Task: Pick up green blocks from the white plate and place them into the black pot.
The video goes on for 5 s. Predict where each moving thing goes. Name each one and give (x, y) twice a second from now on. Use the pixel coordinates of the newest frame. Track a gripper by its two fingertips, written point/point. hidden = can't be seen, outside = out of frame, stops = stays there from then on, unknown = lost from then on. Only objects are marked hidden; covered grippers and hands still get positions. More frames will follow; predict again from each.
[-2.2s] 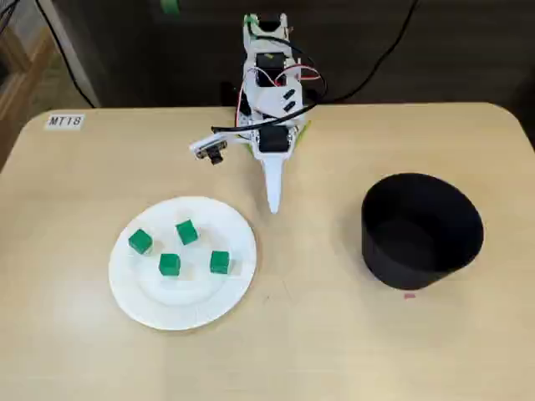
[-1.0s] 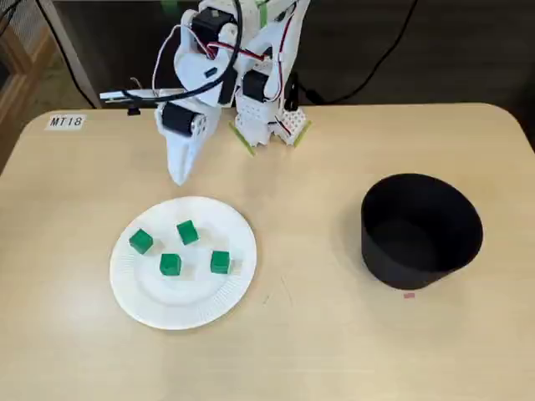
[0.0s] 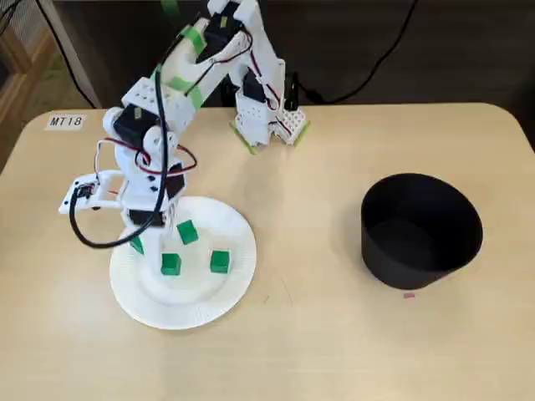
green block: (170, 264) (170, 264) (171, 264) (232, 243) (351, 204) (420, 225) (417, 259) (399, 245) (391, 240) stops
gripper: (166, 236)/(157, 268) (170, 243)/(163, 285) (173, 258)/(168, 282) (165, 259)/(161, 271) (367, 208)/(373, 207) (433, 218)/(445, 219) (407, 224)/(435, 231) (263, 191)/(263, 191) (180, 187)/(180, 188) (163, 206)/(127, 242) (153, 224)/(123, 255)

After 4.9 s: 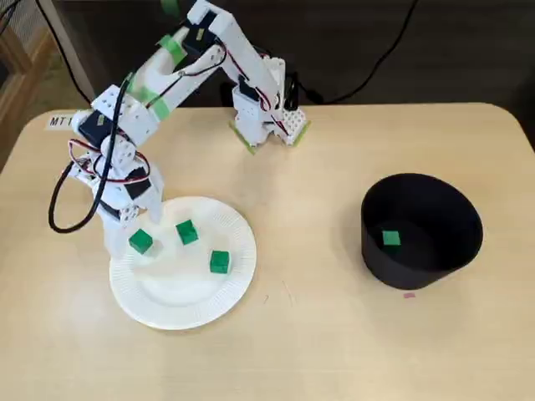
green block: (391, 240) (391, 240) (391, 240) (391, 240) (387, 239) (383, 239) stops
green block: (140, 241) (140, 246) (177, 236) (381, 199) (415, 203) (407, 218) (401, 230) stops
green block: (187, 232) (187, 232) (187, 232) (187, 232) (187, 232) (187, 232) (187, 232) (187, 232) (187, 232) (188, 233) (174, 241)
gripper: (154, 222)/(121, 255) (150, 244)/(141, 253) (164, 247)/(153, 254) (422, 193)/(431, 191) (420, 208)/(429, 207) (417, 206)/(440, 204) (232, 184)/(232, 184) (203, 182)/(200, 184) (202, 193)/(159, 215) (201, 219)/(168, 236) (189, 249)/(178, 254)

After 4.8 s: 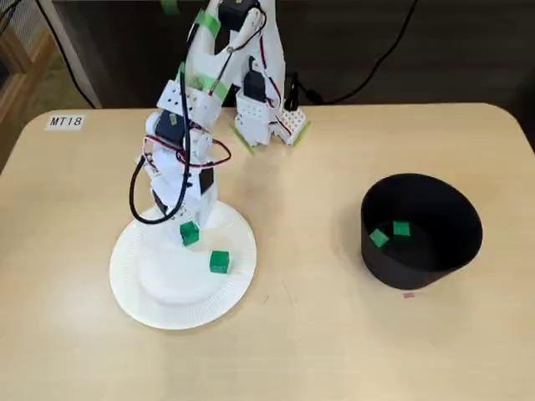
green block: (189, 233) (150, 254) (334, 204) (430, 190) (437, 199) (430, 221) (428, 266) stops
gripper: (194, 235)/(182, 241) (156, 261)/(142, 263) (360, 195)/(358, 186) (438, 198)/(451, 195) (435, 201)/(451, 203) (422, 199)/(486, 210) (320, 202)/(320, 202) (254, 229)/(254, 229) (230, 240)/(230, 250) (225, 244)/(223, 284) (219, 251)/(216, 286)

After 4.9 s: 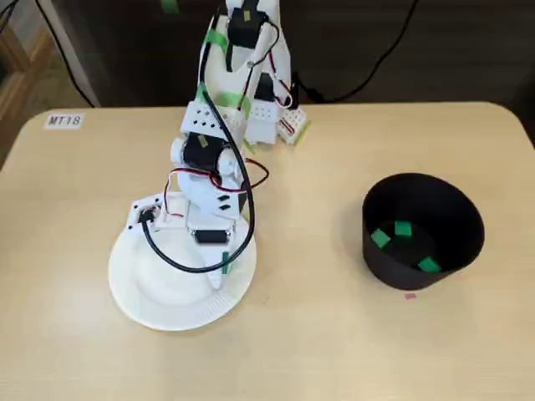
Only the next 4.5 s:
green block: (220, 262) (218, 262) (199, 270) (273, 247) (437, 195) (414, 214) (428, 236) stops
gripper: (220, 250)/(217, 286) (214, 261)/(212, 272) (199, 264)/(196, 275) (294, 266)/(300, 268) (428, 211)/(440, 208) (411, 215)/(423, 213) (418, 176)/(421, 174) (278, 131)/(278, 131) (274, 183)/(274, 183) (268, 194)/(268, 194)

